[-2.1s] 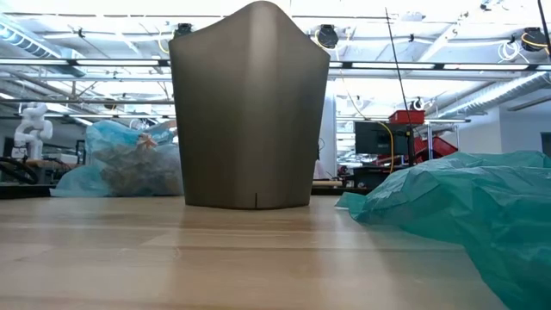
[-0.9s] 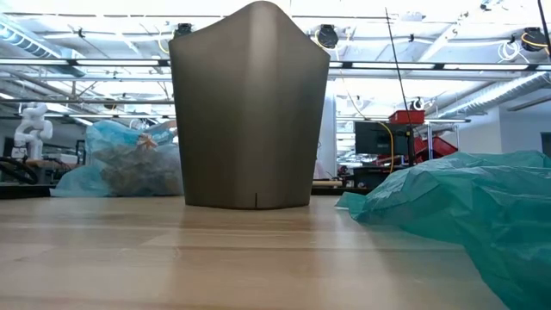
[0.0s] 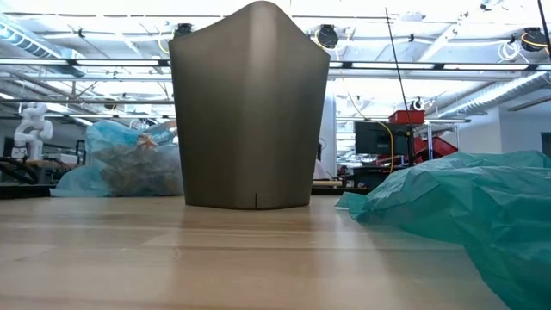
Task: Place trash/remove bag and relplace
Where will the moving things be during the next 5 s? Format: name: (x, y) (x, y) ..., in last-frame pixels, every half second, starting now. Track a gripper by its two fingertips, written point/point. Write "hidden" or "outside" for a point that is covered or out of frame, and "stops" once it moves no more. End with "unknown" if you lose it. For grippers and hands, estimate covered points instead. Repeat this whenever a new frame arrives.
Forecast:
empty green trash bag: (478, 215) (475, 220) (448, 108) (368, 43) (318, 9) (294, 4) (275, 4) (274, 4) (278, 4) (283, 4) (285, 4)

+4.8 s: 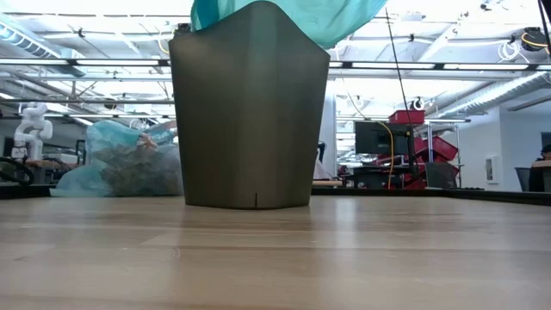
empty green trash bag: (286, 4) (284, 4) (282, 4) (277, 4) (276, 4) (278, 4) (281, 4) (288, 4) (294, 4) (291, 4) (264, 9)

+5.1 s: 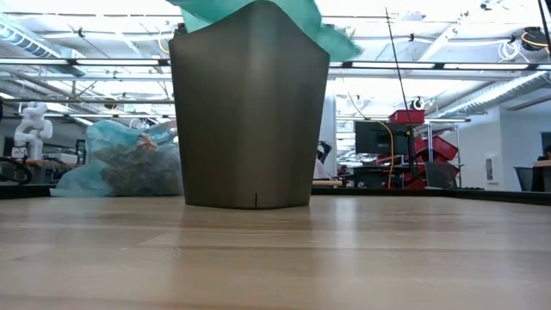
empty green trash bag: (258, 10) (228, 7) (239, 5) (249, 9) (255, 10) (249, 8) (240, 5) (168, 4) (155, 4) (155, 4) (176, 3)
right gripper: outside outside outside outside outside outside (265, 26)/(274, 28) (263, 36)/(280, 40) (263, 13)/(282, 9) outside (263, 22)/(282, 24)

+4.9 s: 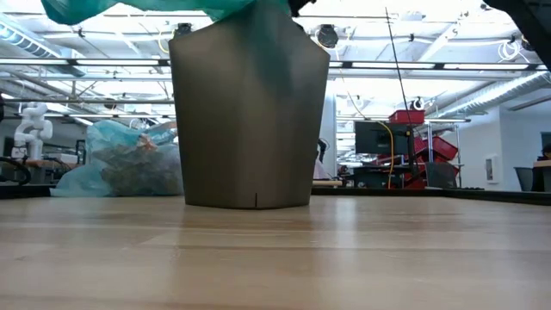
empty green trash bag: (172, 3) (194, 3) (164, 4) (150, 8) (142, 11) (142, 12) (144, 11) (148, 6) (138, 14) stops
right gripper: (260, 22)/(280, 24) (277, 22)/(288, 24) (269, 43)/(288, 46) (265, 39)/(285, 42) (263, 36)/(282, 40) outside outside (263, 38)/(283, 41) (269, 44)/(290, 47) (257, 27)/(277, 31) (258, 34)/(278, 37)

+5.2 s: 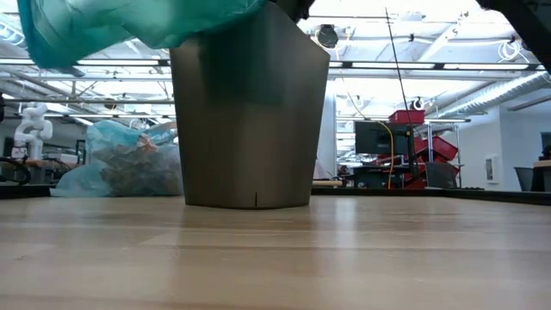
empty green trash bag: (138, 17) (138, 20) (138, 22) (138, 24) (138, 25) (138, 26) (135, 28) (139, 23) (163, 13) (198, 4) (217, 7)
left gripper: outside outside outside outside outside outside outside outside (274, 41)/(297, 39) (263, 50)/(286, 47) (251, 65)/(275, 65)
right gripper: (258, 36)/(279, 40) (270, 28)/(285, 32) (281, 19)/(291, 25) (288, 15)/(296, 21) (279, 29)/(297, 33) (287, 46)/(309, 47) (296, 37)/(312, 42) outside outside outside outside

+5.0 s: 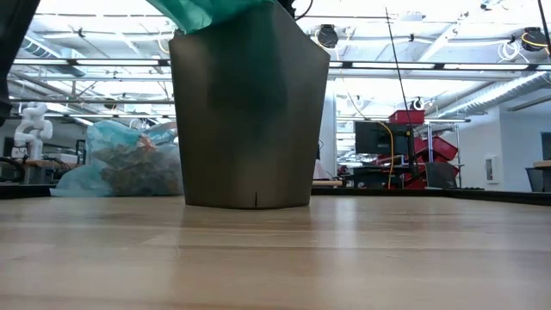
empty green trash bag: (217, 7) (220, 10) (217, 13) (237, 19) (218, 21) (206, 23) (205, 24) (204, 25) (214, 25) (242, 22) (247, 20)
dark gray trash bin: (249, 112) (249, 112) (249, 112) (249, 112) (249, 112) (249, 112) (249, 112) (250, 112) (256, 110) (271, 107) (276, 105)
left gripper: (251, 65)/(275, 65) (251, 82)/(275, 82) (245, 77)/(269, 77) (241, 77)/(265, 77) (239, 79)/(263, 79) (235, 81)/(259, 81) (233, 82)/(257, 82) (233, 82)/(257, 82) (241, 80)/(265, 80) (258, 75)/(282, 75) (260, 58)/(284, 58)
right gripper: outside outside outside outside outside outside outside outside (277, 28)/(303, 35) (313, 33)/(329, 36) (327, 42)/(341, 43)

